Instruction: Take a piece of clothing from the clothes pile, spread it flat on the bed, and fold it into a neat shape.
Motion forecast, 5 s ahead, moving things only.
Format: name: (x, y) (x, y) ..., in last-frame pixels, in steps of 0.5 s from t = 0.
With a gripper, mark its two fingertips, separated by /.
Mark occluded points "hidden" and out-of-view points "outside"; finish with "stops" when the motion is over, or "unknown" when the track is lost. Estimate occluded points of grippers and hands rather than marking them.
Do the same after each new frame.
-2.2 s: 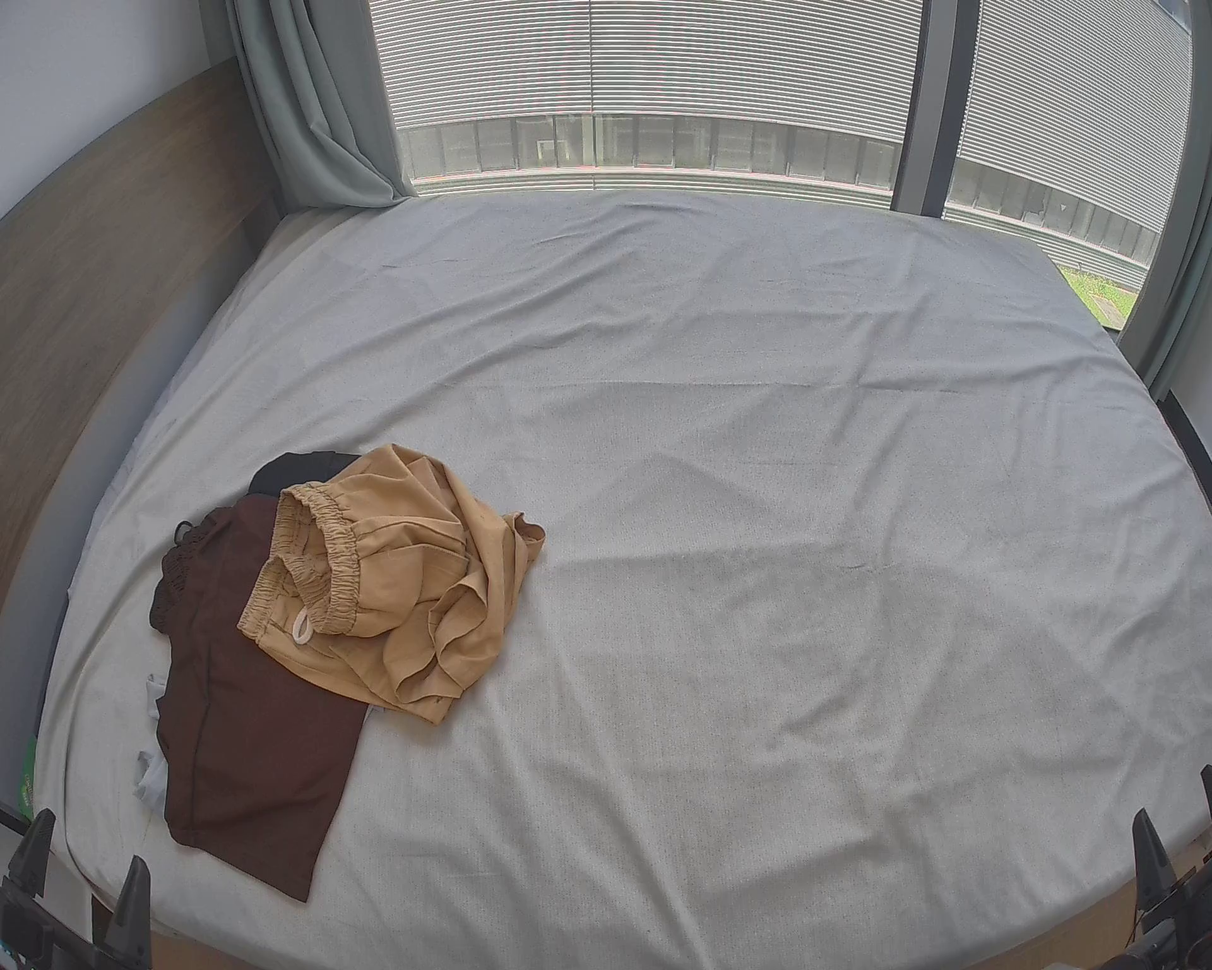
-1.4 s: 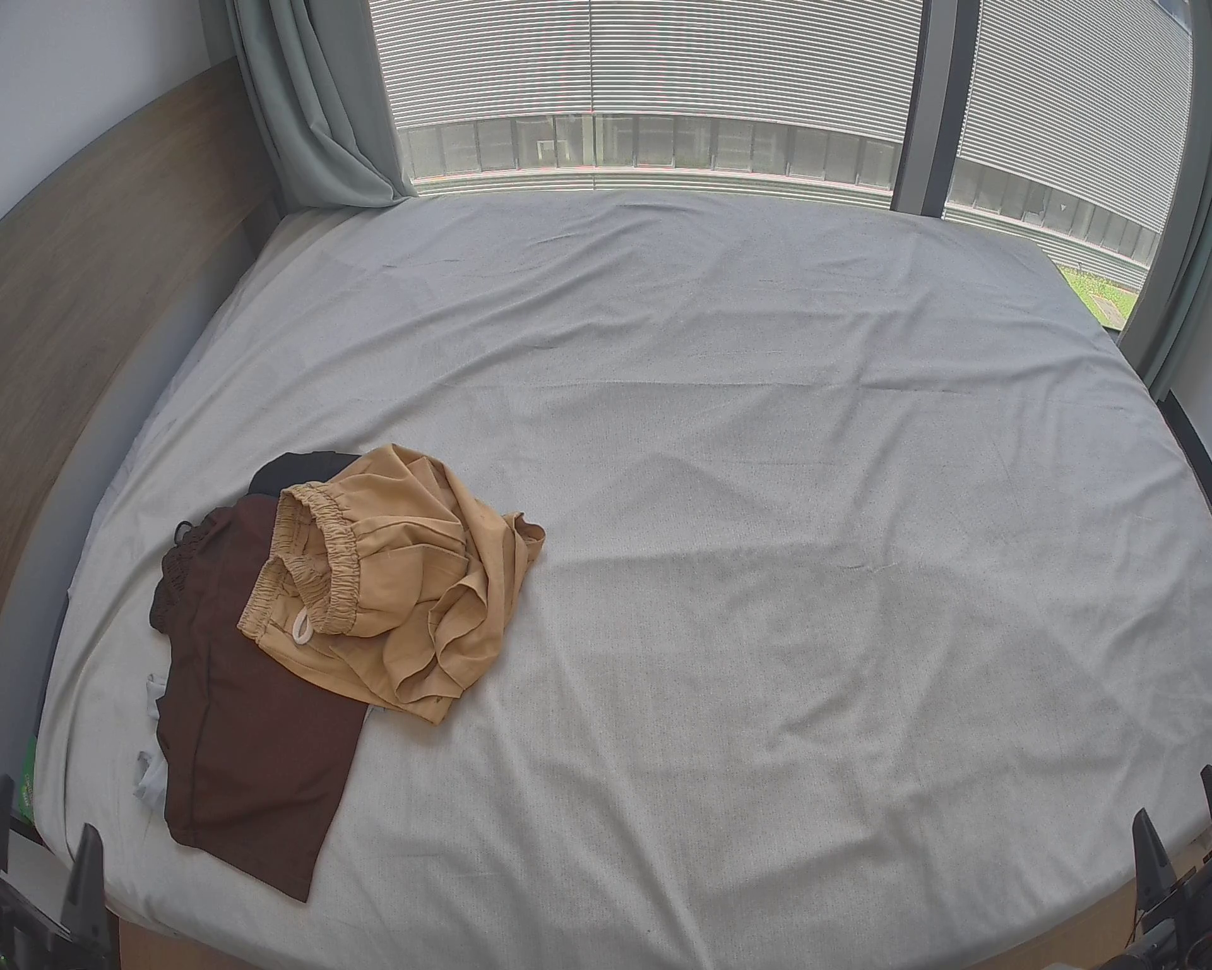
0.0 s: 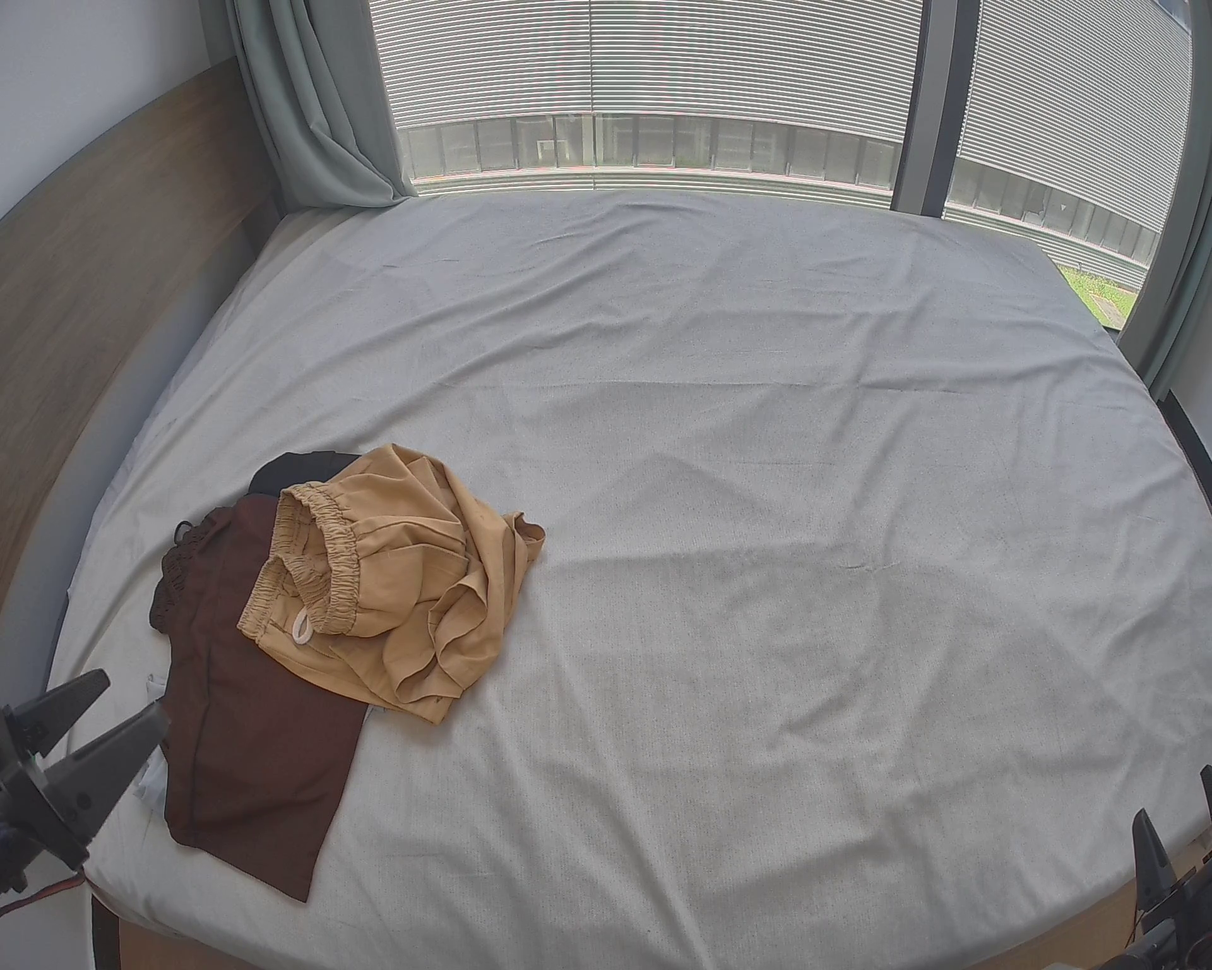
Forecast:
robot's left gripper: (107, 677)/(159, 714) (182, 619)/(246, 628) (217, 631)/(279, 628) (243, 593)/(305, 581) (276, 574)/(340, 559) (306, 574)/(368, 558) (325, 571)/(386, 555) (348, 559)/(409, 544) (368, 552)/(413, 542) (387, 538)/(391, 537) (374, 532)/(377, 531)

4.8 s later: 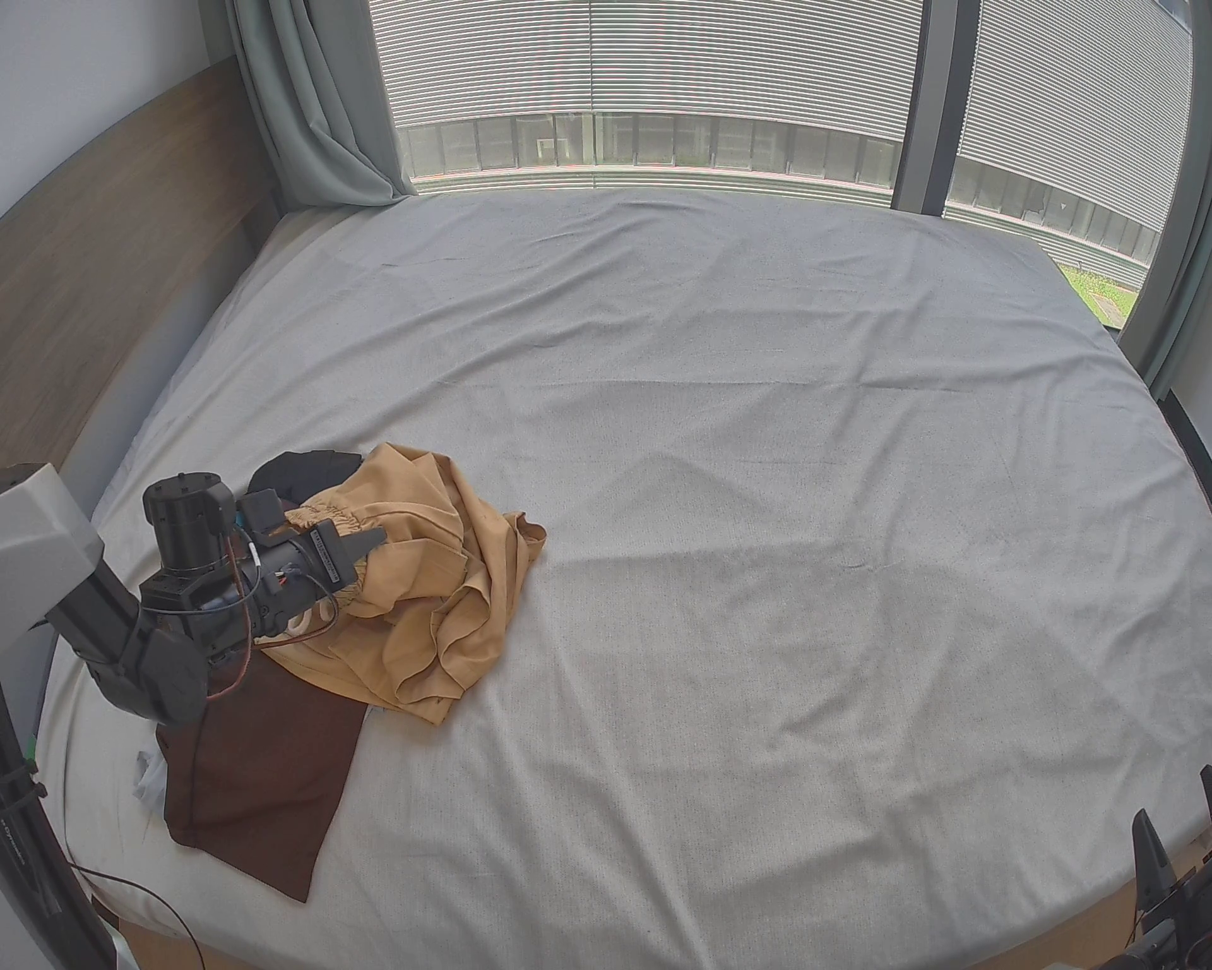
tan drawstring shorts: (398, 582) (400, 582) (402, 583) (405, 584) (413, 585) (461, 596) (536, 614) (610, 631) (690, 660) (792, 685) (849, 683)
robot's left gripper: (382, 538)/(385, 537) (375, 532)/(378, 530) (369, 506)/(371, 504) (367, 484)/(370, 482) (391, 459)/(393, 456) (427, 387)/(429, 381) (551, 351)/(554, 344) (697, 404)/(701, 398) (837, 502)/(843, 498) (982, 501)/(988, 497) (1078, 299)/(1084, 291)

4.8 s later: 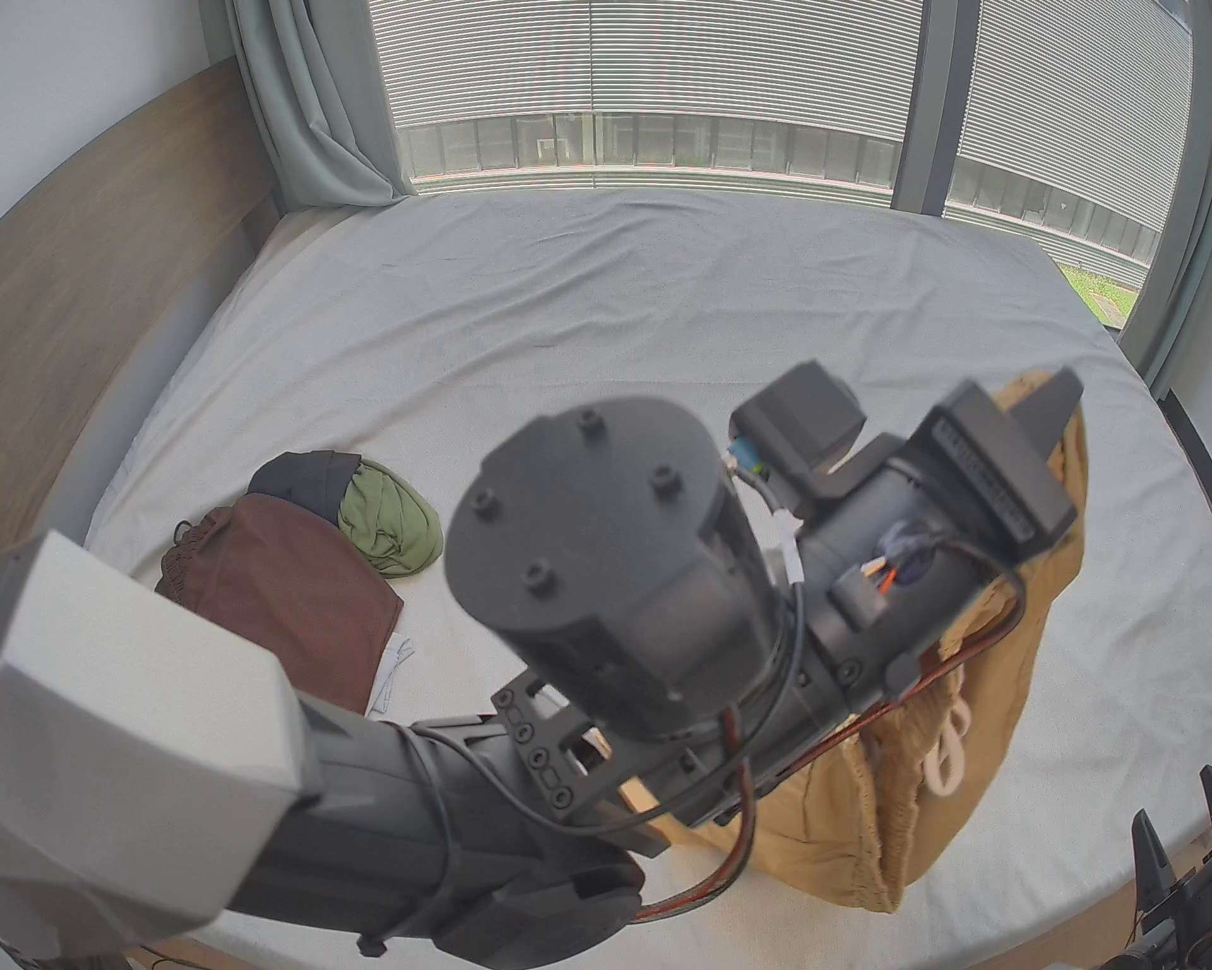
tan drawstring shorts: (877, 695) (808, 664) (744, 672) (705, 685) (681, 681) (658, 675) stops
robot's left gripper: (1070, 377)/(1076, 370) (902, 380)/(907, 374) (705, 490)/(708, 486) (608, 517)/(611, 514) (492, 509)/(496, 506) (459, 497)/(462, 495) (454, 503)/(458, 500) stops
robot's right gripper: (1141, 811)/(1204, 768) (1142, 811)/(1205, 768) (1141, 811)/(1205, 768) (1142, 811)/(1205, 768) (1141, 811)/(1205, 768) (1142, 811)/(1205, 767) (1142, 811)/(1205, 767) (1174, 784)/outside (1153, 773)/(1209, 706) (1052, 827)/(1105, 744) (983, 832)/(1028, 744)

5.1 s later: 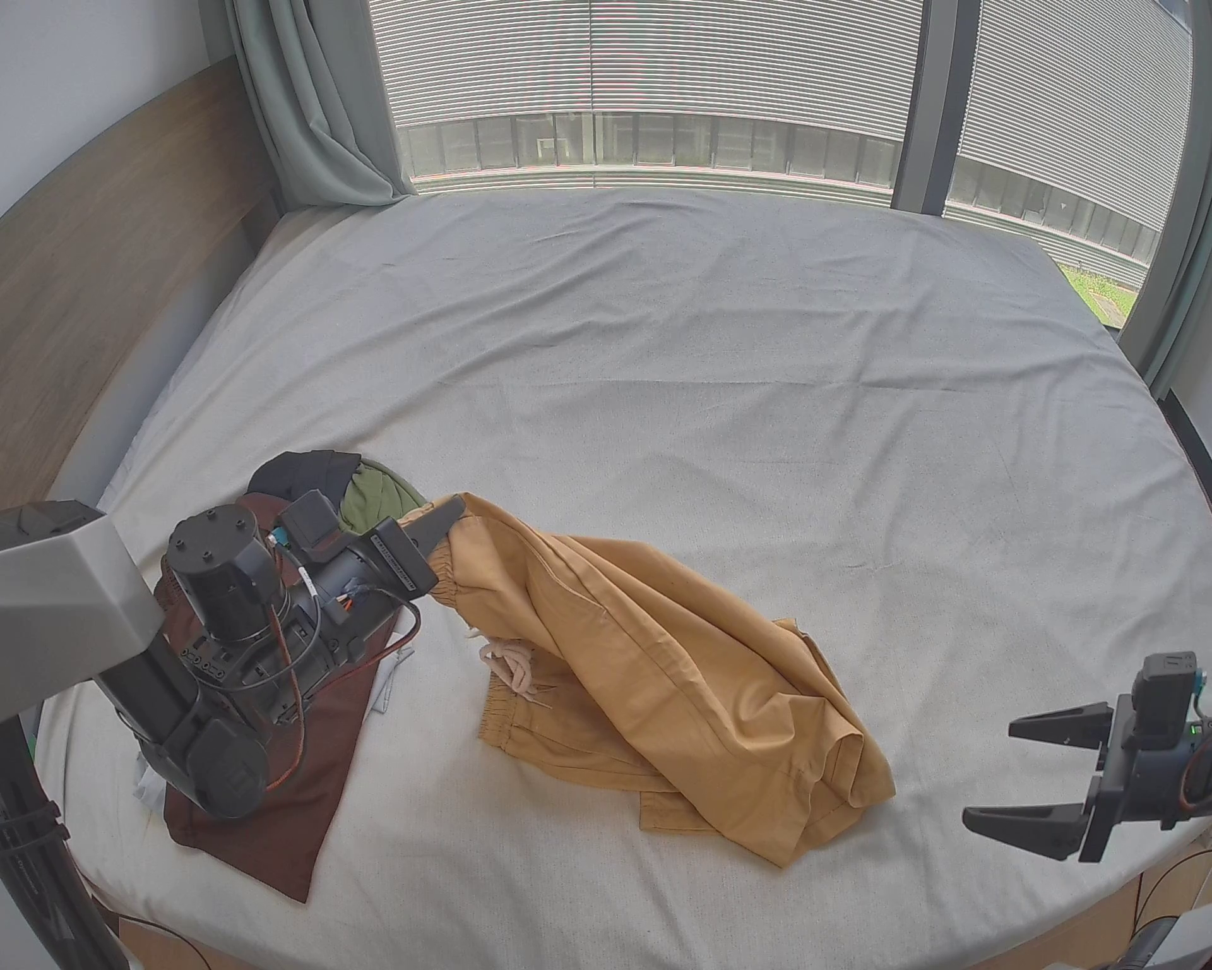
tan drawstring shorts: (651, 676) (651, 676) (651, 676) (651, 676) (651, 676) (651, 676) (651, 676) (651, 676) (636, 671) (631, 669) (635, 655)
robot's left gripper: (457, 509)/(460, 507) (458, 510)/(461, 508) (458, 515)/(462, 513) (458, 515)/(462, 513) (458, 516)/(462, 514) (458, 514)/(461, 512) (459, 513)/(463, 511) (457, 512)/(460, 510) (432, 504)/(435, 502) (420, 506)/(423, 504) (388, 496)/(390, 494)
robot's right gripper: (967, 811)/(1012, 725) (884, 805)/(933, 740) (834, 812)/(889, 763) (800, 818)/(857, 778) (774, 810)/(831, 780) (753, 793)/(808, 766) (745, 797)/(801, 772) (779, 784)/(783, 782) (803, 715)/(806, 713) (819, 663)/(822, 662) (839, 584)/(841, 584)

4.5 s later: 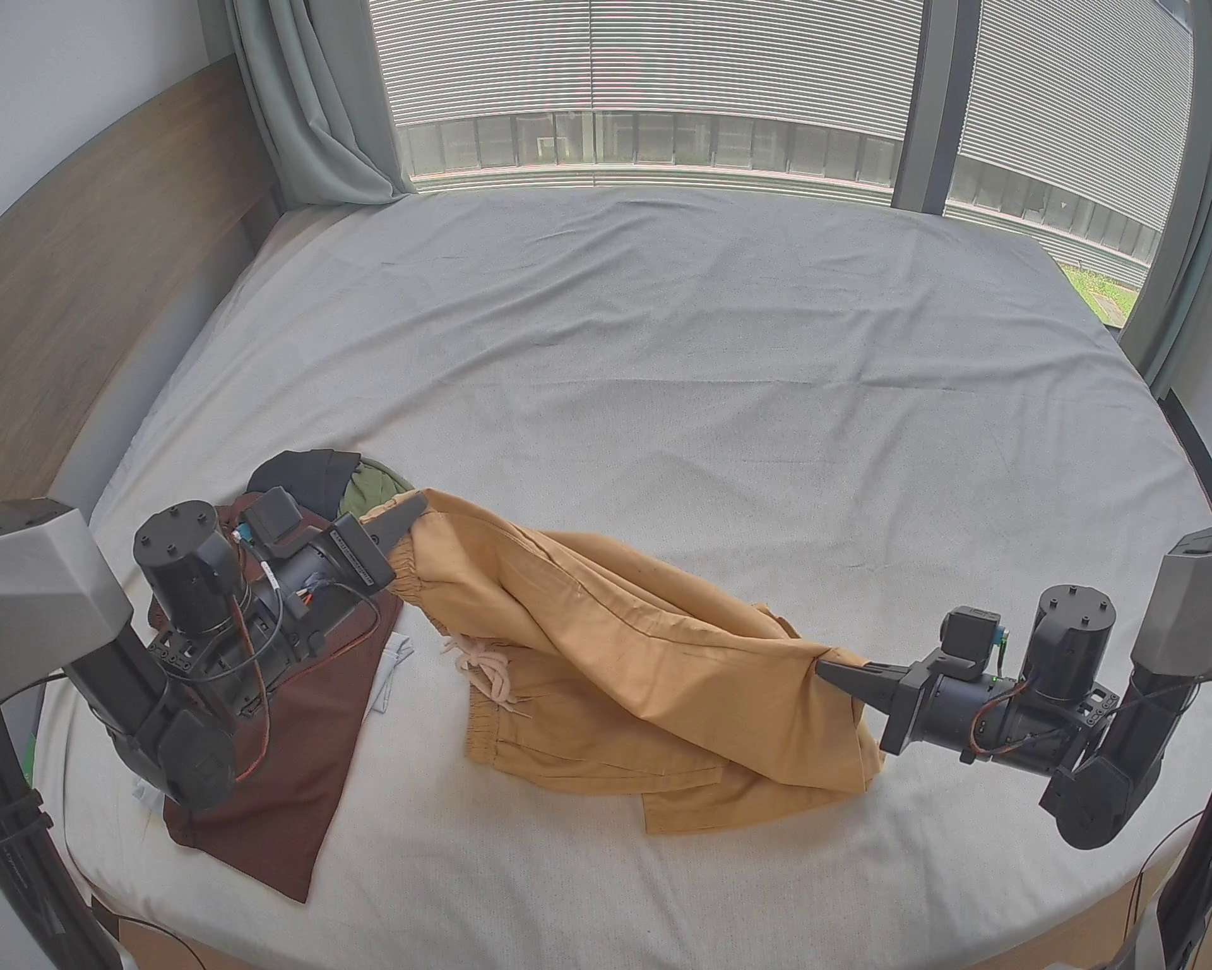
tan drawstring shorts: (631, 669) (635, 655) (639, 640) (640, 634) (631, 660) (621, 682) stops
robot's left gripper: (420, 506)/(423, 504) (388, 496)/(390, 494) (389, 496)/(392, 494) (394, 489)/(397, 487) (422, 519)/(425, 518) stops
robot's right gripper: (819, 663)/(822, 662) (839, 584)/(841, 584) (874, 513)/(876, 513) (912, 504)/(913, 504) (880, 597)/(882, 597) (843, 684)/(845, 683) (834, 697)/(836, 695) (813, 688)/(845, 672) (785, 665)/(826, 645) (769, 663)/(812, 644) (790, 646)/(792, 645)

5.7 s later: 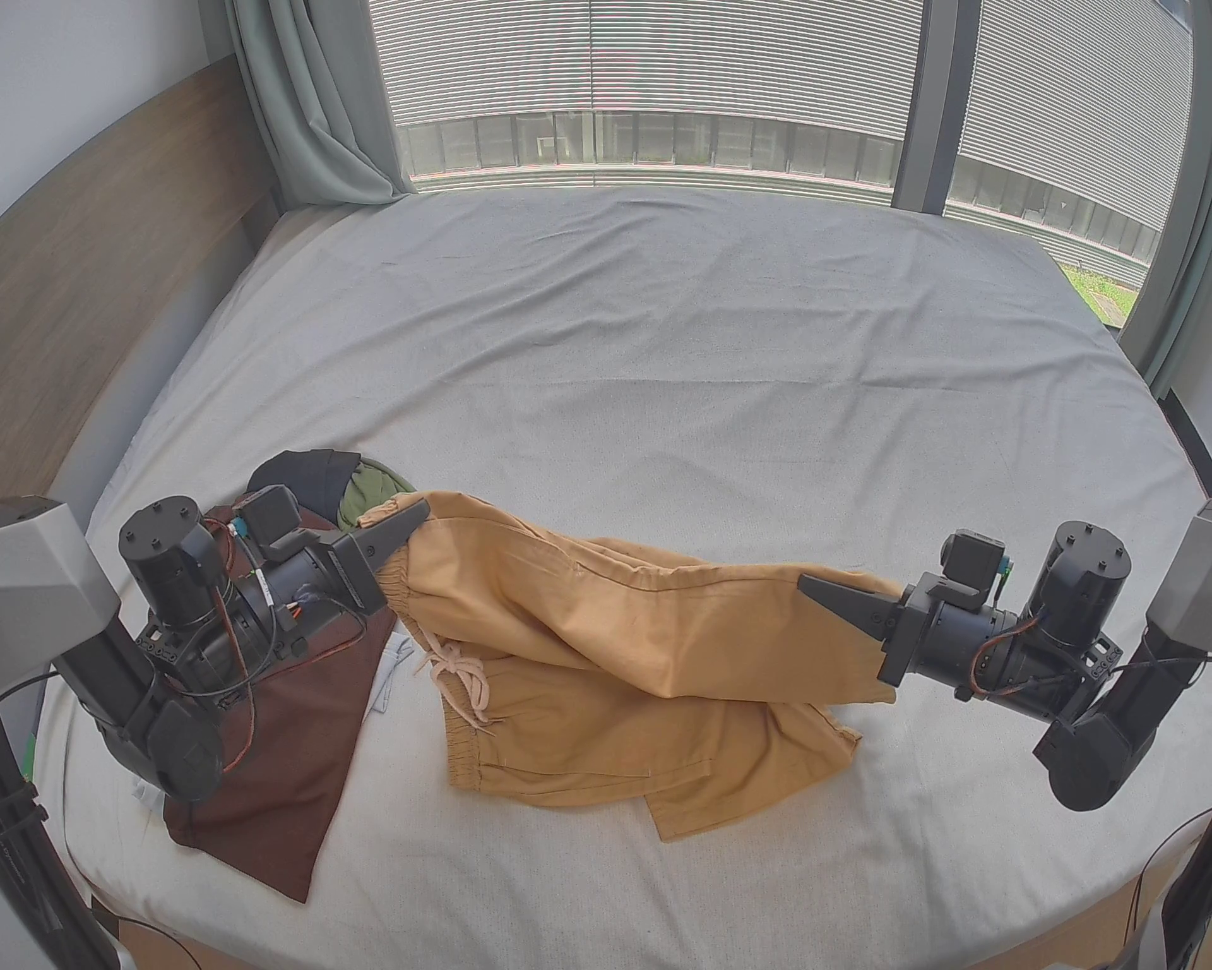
tan drawstring shorts: (625, 657) (624, 650) (622, 641) (620, 626) (619, 613) (623, 606) (627, 599) (622, 597) stops
robot's left gripper: (423, 510)/(426, 510) (423, 507)/(427, 507) (418, 488)/(421, 488) (399, 458)/(402, 458) (377, 444)/(381, 443) (368, 442)/(372, 441) (360, 443)/(364, 443) (347, 441)/(350, 441) (348, 443)/(351, 443) (357, 449)/(360, 449) (378, 435)/(382, 434)
robot's right gripper: (802, 578)/(804, 577) (807, 561)/(809, 560) (819, 538)/(821, 536) (826, 511)/(828, 510) (849, 484)/(851, 483) (883, 466)/(885, 465) (896, 461)/(898, 460) (909, 454)/(911, 454) (909, 455)/(910, 454) (897, 452)/(899, 451) (884, 436)/(886, 436)

